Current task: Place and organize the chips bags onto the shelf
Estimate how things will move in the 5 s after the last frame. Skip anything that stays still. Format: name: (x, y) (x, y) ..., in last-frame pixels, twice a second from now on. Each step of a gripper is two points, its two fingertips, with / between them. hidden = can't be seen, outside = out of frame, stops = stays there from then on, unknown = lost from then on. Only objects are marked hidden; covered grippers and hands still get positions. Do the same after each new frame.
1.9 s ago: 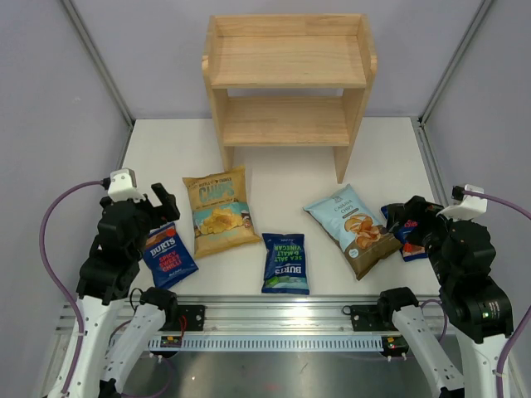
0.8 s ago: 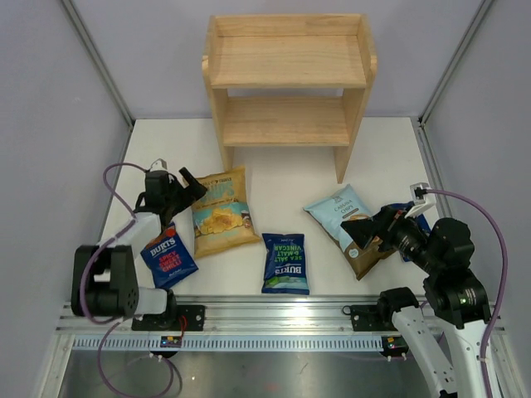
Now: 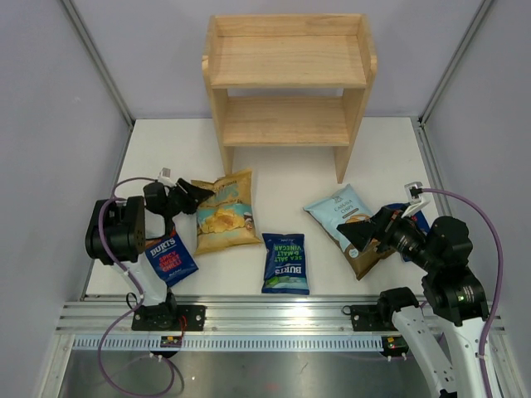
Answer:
yellow kettle chips bag: (225, 212) (225, 213) (223, 206) (245, 196) (255, 190) (264, 190) (265, 206) (265, 210) (258, 192) (249, 170) (247, 160)
robot's left gripper: (209, 197)/(213, 191) (212, 192)/(212, 190) (206, 185)/(206, 184) (229, 172)/(229, 171) (252, 169)/(252, 169) (252, 161)/(257, 163) (254, 174)/(263, 199) (262, 196)/(262, 198) (248, 174)/(248, 175) (226, 153)/(226, 153) (224, 145)/(223, 144)
robot's right gripper: (339, 225)/(357, 222) (333, 219)/(349, 218) (309, 213)/(319, 215) (270, 218)/(282, 208) (265, 215)/(272, 199) (272, 210)/(273, 206) (275, 224)/(276, 220) (284, 229)/(286, 221) (303, 211)/(320, 190) (300, 212)/(308, 199) (276, 193)/(274, 183)

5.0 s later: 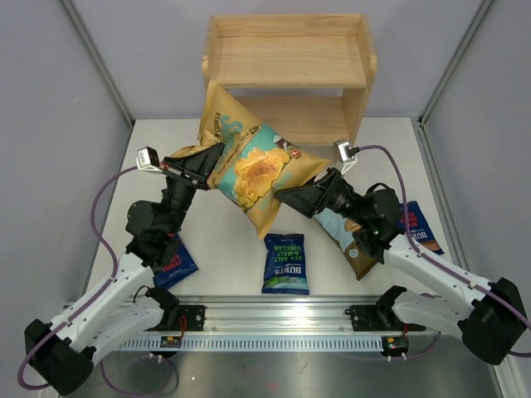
yellow kettle chips bag: (247, 159) (252, 159) (256, 162) (262, 169) (284, 153) (300, 129) (280, 115) (256, 111) (250, 111) stops
robot's left gripper: (224, 144)/(223, 144) (225, 141)/(224, 141) (231, 149)/(233, 145) (178, 169)/(196, 157) (149, 178)/(178, 170) (144, 207)/(177, 205) stops
robot's right gripper: (276, 192)/(274, 182) (281, 194)/(275, 182) (281, 194)/(280, 189) (284, 200)/(283, 197) (290, 185)/(292, 185) (305, 149)/(307, 151) (282, 127)/(285, 131) (252, 126)/(256, 131) (247, 126)/(253, 134) (245, 132)/(257, 146) (251, 141)/(259, 148)

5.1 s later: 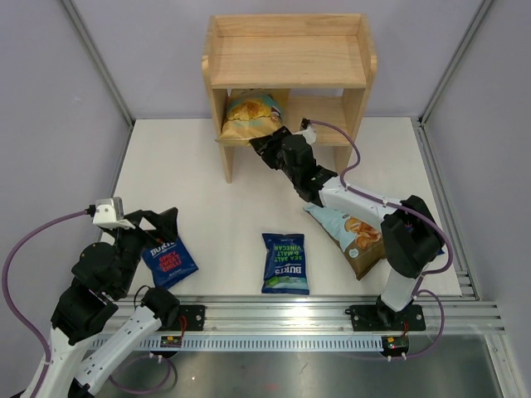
light blue and brown cassava chips bag: (353, 230) (353, 230) (353, 230) (353, 230) (353, 230) (353, 230) (353, 230) (353, 230) (353, 229) (350, 230) (332, 236)
robot's left gripper: (143, 211)/(175, 208) (143, 211)/(175, 208) (144, 211)/(176, 208) (175, 208)/(204, 207) (240, 210)/(262, 206) (283, 212)/(302, 209) (294, 212)/(312, 208) (303, 211)/(319, 205) (317, 213)/(326, 208) (320, 213)/(321, 213) (302, 219)/(302, 219)
robot's right gripper: (253, 141)/(259, 147) (253, 135)/(262, 144) (258, 140)/(271, 152) (286, 158)/(305, 168) (323, 196)/(349, 199) (349, 214)/(373, 213) (345, 221)/(368, 218) (343, 224)/(365, 220) (343, 224)/(365, 220) (344, 224)/(365, 220) (347, 220)/(369, 220)

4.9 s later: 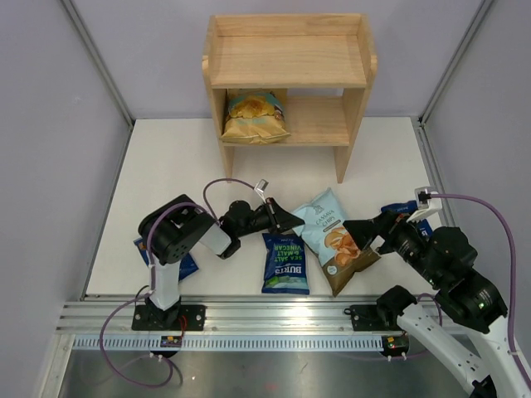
light blue and brown cassava chips bag: (334, 239) (315, 215) (295, 189) (287, 176) (290, 178) (290, 175) (293, 173) (305, 176) (316, 173) (322, 158) (326, 137)
robot's left gripper: (304, 220)/(304, 220) (292, 211)/(292, 211) (265, 184)/(265, 184) (252, 173)/(252, 173) (253, 181)/(253, 181) (247, 180)/(247, 180) (242, 176)/(236, 185) (206, 190)/(229, 189) (177, 202)/(209, 206) (179, 220)/(211, 228) (186, 220)/(216, 231)
robot's right gripper: (345, 221)/(368, 220) (355, 222)/(373, 227) (330, 226)/(341, 224) (313, 231)/(313, 213) (313, 228)/(307, 204) (316, 217)/(310, 196) (313, 214)/(311, 202) (320, 209)/(321, 206) (328, 195)/(329, 199) (331, 176)/(333, 181) (331, 152)/(332, 159)

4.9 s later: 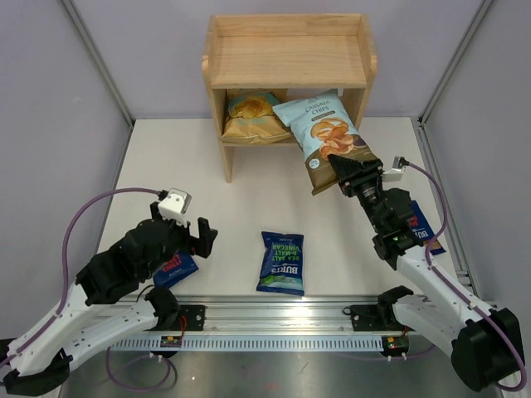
light blue and brown cassava chips bag: (326, 139) (327, 120) (322, 108) (320, 106) (318, 107) (319, 110) stops
robot's left gripper: (186, 220)/(216, 231) (186, 221)/(216, 232) (185, 221)/(215, 232) (185, 221)/(215, 233) (186, 221)/(216, 233) (186, 221)/(216, 233) (186, 221)/(216, 233) (186, 221)/(216, 233) (185, 221)/(215, 231) (201, 220)/(230, 224) (232, 225)/(259, 230)
robot's right gripper: (331, 155)/(332, 162) (327, 131)/(327, 139) (317, 119)/(319, 128) (313, 110)/(315, 120) (311, 116)/(316, 128) (312, 122)/(321, 141) (317, 130)/(320, 138) (315, 128)/(319, 138) (318, 123)/(325, 146) (334, 143)/(346, 163) (330, 189)/(353, 192)

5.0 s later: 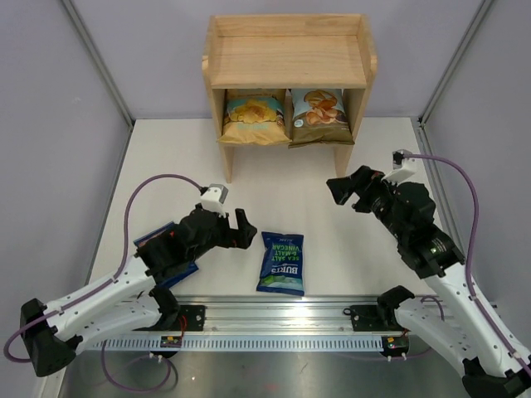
blue and green Burts vinegar chips bag: (281, 264) (281, 264) (281, 264) (281, 262) (277, 261) (266, 242) (254, 218) (250, 206) (248, 205) (244, 206) (249, 208)
robot's left gripper: (229, 224)/(256, 229) (247, 234)/(271, 238) (251, 246)/(272, 248) (264, 246)/(278, 245) (266, 246)/(269, 246) (250, 227)/(252, 226) (229, 211)/(231, 209) (224, 200)/(225, 198) (224, 199)/(225, 197) (221, 199)/(222, 197) (215, 204)/(217, 200)
robot's right gripper: (330, 181)/(354, 185) (324, 233)/(337, 223) (317, 241)/(328, 232) (315, 239)/(325, 229) (312, 237)/(323, 232) (306, 243)/(313, 247) (294, 240)/(297, 240) (259, 228)/(265, 226) (255, 211)/(260, 212) (258, 215)/(261, 215) (267, 214)/(268, 214)

